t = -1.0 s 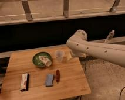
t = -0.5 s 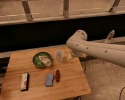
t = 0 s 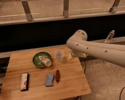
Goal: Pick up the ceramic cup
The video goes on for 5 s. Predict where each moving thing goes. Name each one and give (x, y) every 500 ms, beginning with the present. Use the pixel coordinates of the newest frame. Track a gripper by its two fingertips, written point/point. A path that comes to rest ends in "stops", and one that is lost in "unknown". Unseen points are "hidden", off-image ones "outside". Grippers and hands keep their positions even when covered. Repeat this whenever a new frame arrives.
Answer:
robot's right gripper: (69, 60)/(83, 56) (69, 60)/(83, 56) (69, 60)/(83, 56) (69, 60)/(83, 55) (61, 56)/(73, 51) (62, 57)/(74, 52) (60, 58)/(71, 52) (58, 53)/(69, 48) (59, 54)/(70, 50) (60, 55)/(65, 53) (61, 55)/(62, 55)

